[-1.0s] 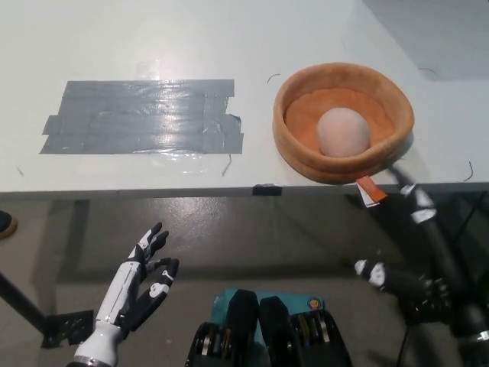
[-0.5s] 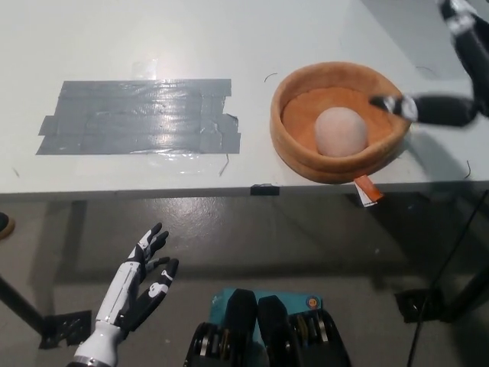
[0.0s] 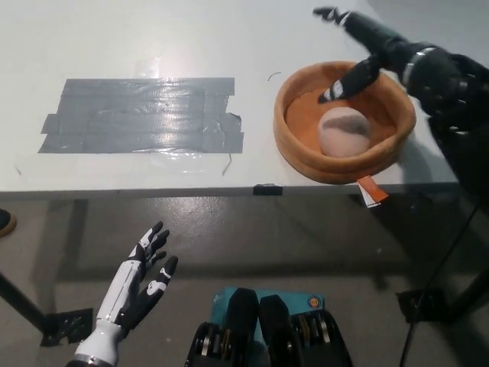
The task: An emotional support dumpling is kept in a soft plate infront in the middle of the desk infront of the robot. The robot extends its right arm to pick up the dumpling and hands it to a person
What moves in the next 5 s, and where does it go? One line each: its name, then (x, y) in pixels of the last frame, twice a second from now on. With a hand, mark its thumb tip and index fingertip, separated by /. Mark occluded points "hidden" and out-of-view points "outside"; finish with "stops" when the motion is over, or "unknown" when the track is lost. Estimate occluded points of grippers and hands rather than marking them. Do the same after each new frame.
pale pink plush dumpling: (344, 132) (344, 132) (344, 132) (344, 132) (344, 132) (344, 132) (343, 131) (348, 94) hidden (300, 2) (283, 12)
left robot hand: (175, 257)/(161, 222) (176, 252)/(162, 216) (177, 254)/(161, 217) (177, 254)/(162, 218) (176, 253)/(162, 218) (176, 252)/(164, 218) (176, 248)/(164, 215) (178, 244)/(166, 210) (181, 229)/(167, 192) (182, 228)/(169, 191) (185, 230)/(171, 193)
right robot hand: (319, 100)/(314, 11) (302, 148)/(288, 80) (307, 148)/(307, 88) (319, 134)/(322, 73) (321, 135)/(325, 73) (328, 157)/(332, 105) (319, 151)/(335, 107) (322, 107)/(339, 62) (341, 14)/(356, 8) (292, 2)/(306, 0) (257, 9)/(274, 0)
human hand: outside outside outside outside outside outside outside outside (248, 15)/(266, 67) (245, 13)/(267, 64) (253, 0)/(270, 48)

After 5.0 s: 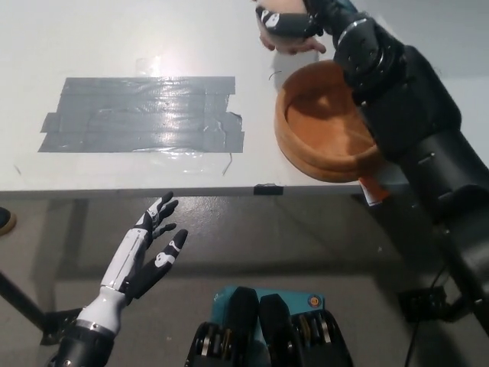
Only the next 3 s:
pale pink plush dumpling: (283, 12) (279, 24) hidden hidden hidden hidden hidden
left robot hand: (185, 230)/(171, 193) (186, 230)/(173, 193) (186, 231)/(173, 193) (185, 229)/(173, 193) (181, 228)/(170, 194) (180, 235)/(171, 201) (181, 243)/(171, 208)
right robot hand: (257, 9)/(274, 0) (255, 35)/(274, 0) (261, 67)/(284, 0) (266, 72)/(289, 7) (275, 137)/(301, 47) (296, 252)/(326, 157) (318, 280)/(358, 180)
human hand: (253, 0)/(270, 48) (255, 0)/(258, 52) (249, 0)/(257, 10) outside outside outside outside

